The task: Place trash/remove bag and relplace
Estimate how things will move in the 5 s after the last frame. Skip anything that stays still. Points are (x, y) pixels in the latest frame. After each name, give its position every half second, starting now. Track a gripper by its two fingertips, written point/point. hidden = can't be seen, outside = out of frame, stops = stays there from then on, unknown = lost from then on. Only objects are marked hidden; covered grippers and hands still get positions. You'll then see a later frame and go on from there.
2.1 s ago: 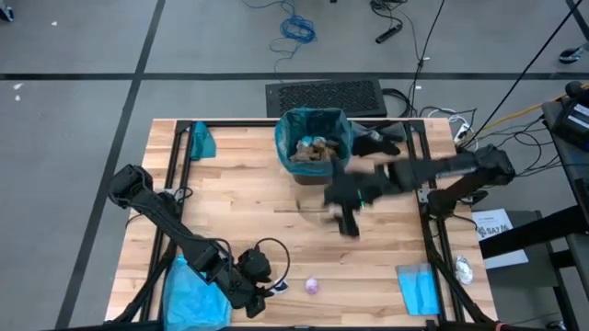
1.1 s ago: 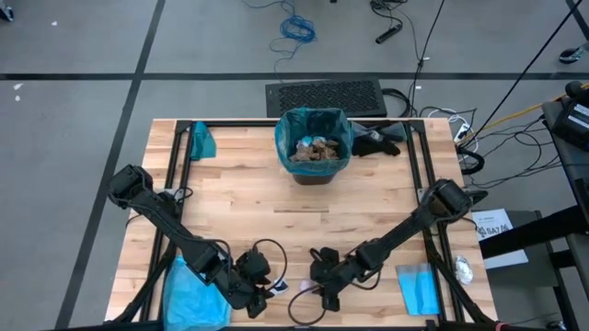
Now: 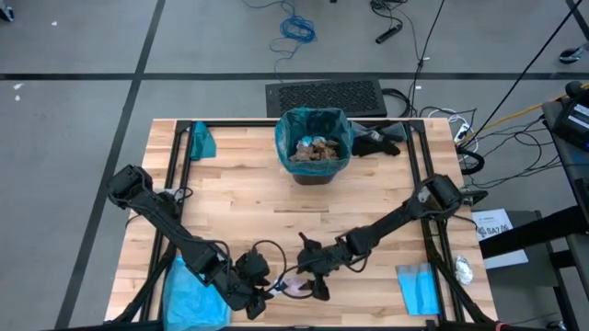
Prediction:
pink crumpled paper ball: (294, 286) (283, 282) (283, 280) (287, 274) (295, 274) (306, 234) (304, 137) (295, 151) stops
navy and white wrapper: (277, 287) (272, 288) (268, 288) hidden (261, 286) (261, 286) (261, 286) (261, 286) (261, 286) (261, 286) hidden
robot's left gripper: (269, 286)/(273, 297) (269, 286)/(272, 297) (270, 286)/(274, 298) (280, 277)/(284, 288) (295, 277)/(299, 284) (314, 247)/(314, 247) (300, 137)/(302, 142) (273, 179)/(277, 194) (260, 282)/(260, 282) (252, 315)/(252, 315) (279, 275)/(279, 275)
robot's right gripper: (299, 290)/(297, 275) (289, 295)/(289, 281) (293, 290)/(293, 287) (309, 272)/(311, 259) (326, 278)/(329, 266) (333, 285)/(337, 275) (320, 267)/(323, 259) (318, 270)/(320, 260) (317, 267)/(320, 257) (320, 273)/(322, 262) (321, 272)/(324, 261)

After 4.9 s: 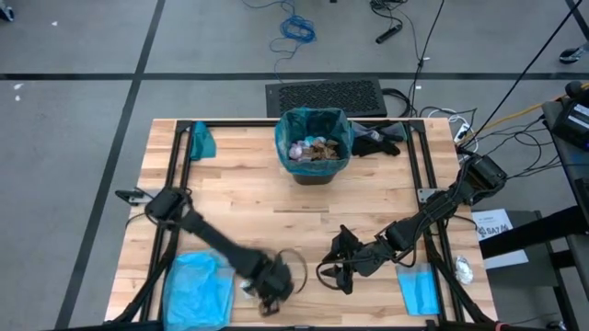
white and black wrapper: (248, 289) (248, 289) hidden hidden (312, 249) (309, 249) (303, 248) (319, 209) (324, 158) (315, 157) (315, 158)
robot's left gripper: (273, 287)/(273, 287) (269, 280)/(269, 280) (247, 299)/(247, 299) (266, 279)/(266, 279) (296, 248)/(296, 248) (283, 256)/(283, 256) (281, 259)/(281, 259) (282, 241)/(282, 241) (301, 223)/(301, 223) (300, 228)/(300, 238) (306, 237)/(307, 240)
robot's right gripper: (321, 272)/(323, 262) (324, 275)/(326, 265) (323, 272)/(326, 262) (323, 270)/(326, 260) (318, 260)/(321, 249) (314, 260)/(319, 245) (304, 248)/(307, 243) (314, 220)/(314, 220) (324, 139)/(325, 139) (334, 132)/(340, 123) (343, 141)/(349, 134)

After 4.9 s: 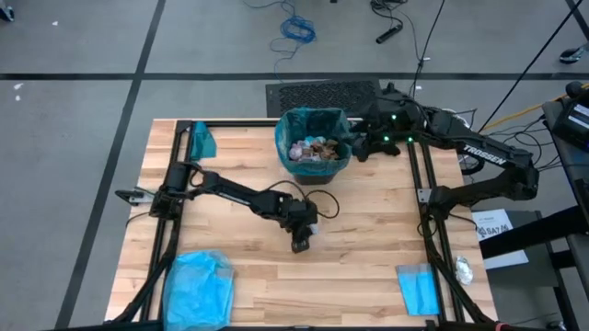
navy and white wrapper: (311, 229) (310, 250) hidden hidden hidden hidden hidden (308, 143) (311, 151) stops
robot's left gripper: (303, 233)/(305, 241) (315, 238)/(315, 238) (304, 230)/(304, 233) (308, 240)/(310, 253) (306, 244)/(309, 258) (314, 247)/(315, 252) (321, 242)/(321, 242) (316, 149)/(316, 149) (310, 128)/(314, 136) (294, 128)/(299, 135) (272, 111)/(278, 116)
robot's right gripper: (343, 139)/(349, 131) (345, 149)/(349, 144) (363, 163)/(367, 157) (378, 165)/(386, 156) (382, 174)/(388, 165) (383, 187)/(389, 178) (383, 188)/(388, 181) (378, 176)/(383, 171) (379, 166)/(386, 162) (394, 151)/(401, 147) (377, 142)/(383, 137)

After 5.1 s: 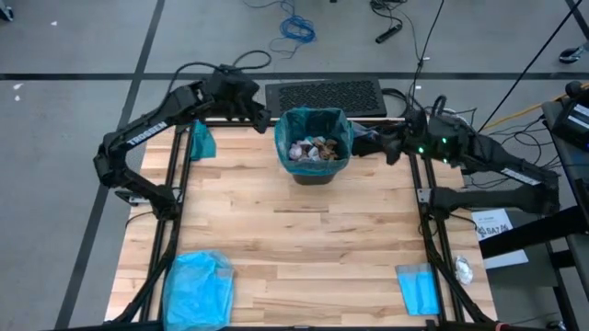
pink crumpled paper ball: (295, 151) (295, 151) (295, 151) (295, 151) (295, 151) (295, 151) (295, 151) (297, 149) (301, 142) (295, 133) (286, 176)
navy and white wrapper: (312, 153) (312, 153) (312, 153) (312, 153) (312, 153) (312, 153) (312, 153) (313, 152) (311, 140) (304, 125) (294, 167)
teal trash bag: (313, 142) (313, 142) (313, 142) (313, 142) (313, 142) (313, 141) (314, 141) (318, 137) (318, 121) (311, 106) (300, 150)
robot's left gripper: (265, 109)/(271, 113) (265, 118)/(269, 122) (257, 118)/(260, 118) (266, 137)/(267, 136) (270, 136)/(271, 135) (272, 138)/(273, 136) (280, 139)/(281, 138) (288, 128)/(288, 128) (292, 105)/(292, 105) (277, 90)/(277, 90) (236, 94)/(236, 94)
robot's right gripper: (373, 135)/(379, 131) (368, 116)/(373, 115) (366, 133)/(367, 135) (372, 136)/(371, 139) (363, 135)/(363, 138) (358, 131)/(358, 135) (348, 130)/(347, 133) (353, 121)/(353, 121) (349, 95)/(349, 95) (353, 70)/(353, 70) (359, 77)/(359, 77)

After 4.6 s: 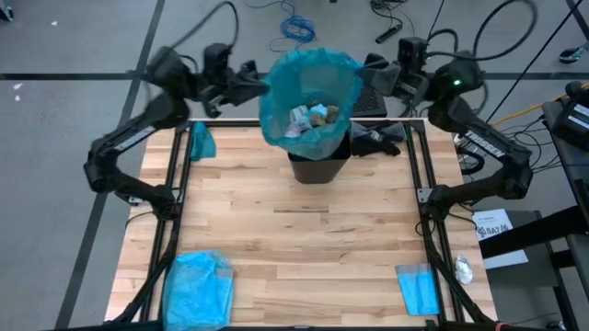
pink crumpled paper ball: (293, 131) (284, 187) (275, 231) (265, 257) (250, 244) hidden hidden hidden hidden hidden hidden
navy and white wrapper: (302, 122) (293, 178) (282, 224) (271, 254) (256, 238) stops
teal trash bag: (309, 103) (298, 162) (286, 209) (275, 239) (269, 230) (271, 230) (271, 230) (268, 231) stops
robot's left gripper: (268, 90)/(268, 90) (247, 114)/(247, 114) (256, 221)/(256, 221) (249, 219)/(249, 219) (246, 220)/(246, 220) (248, 222)/(248, 222) (249, 222)/(249, 222) (237, 216)/(237, 216) (232, 215)/(236, 223) (222, 206)/(226, 212) (227, 210)/(227, 210)
robot's right gripper: (356, 70)/(356, 70) (348, 93)/(348, 93) (317, 205)/(317, 205) (301, 219)/(301, 219) (303, 214)/(303, 214) (313, 213)/(307, 211) stops

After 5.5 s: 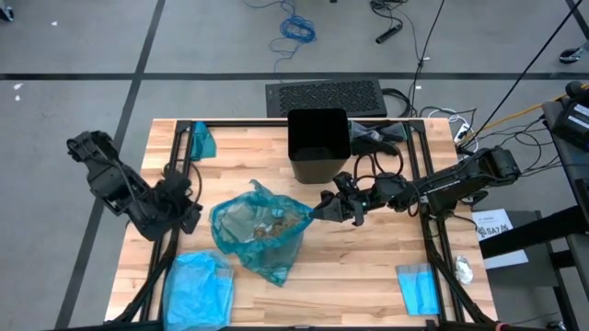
navy and white wrapper: (252, 239) (252, 239) (252, 238) (250, 238) (250, 238) (251, 238) (252, 237) (262, 234) (271, 232) (277, 230) hidden
teal trash bag: (262, 231) (263, 231) (263, 232) (269, 233) (269, 233) (268, 232) (271, 232) (273, 233) (276, 235) (279, 236) (285, 236)
robot's left gripper: (204, 208)/(204, 208) (230, 225)/(230, 225) (201, 214)/(201, 214) (253, 228)/(253, 228) (273, 227)/(273, 227) (222, 228)/(222, 228) (249, 237)/(249, 237) (250, 223)/(250, 223) (237, 220)/(237, 220) (223, 218)/(223, 218) (277, 227)/(277, 227)
robot's right gripper: (308, 214)/(308, 214) (309, 214)/(309, 214) (310, 224)/(310, 224) (309, 224)/(309, 224) (310, 228)/(310, 228) (316, 234)/(316, 234) (316, 236)/(316, 236) (319, 237)/(319, 237) (325, 236)/(325, 236) (324, 240)/(324, 240) (320, 239)/(320, 239)

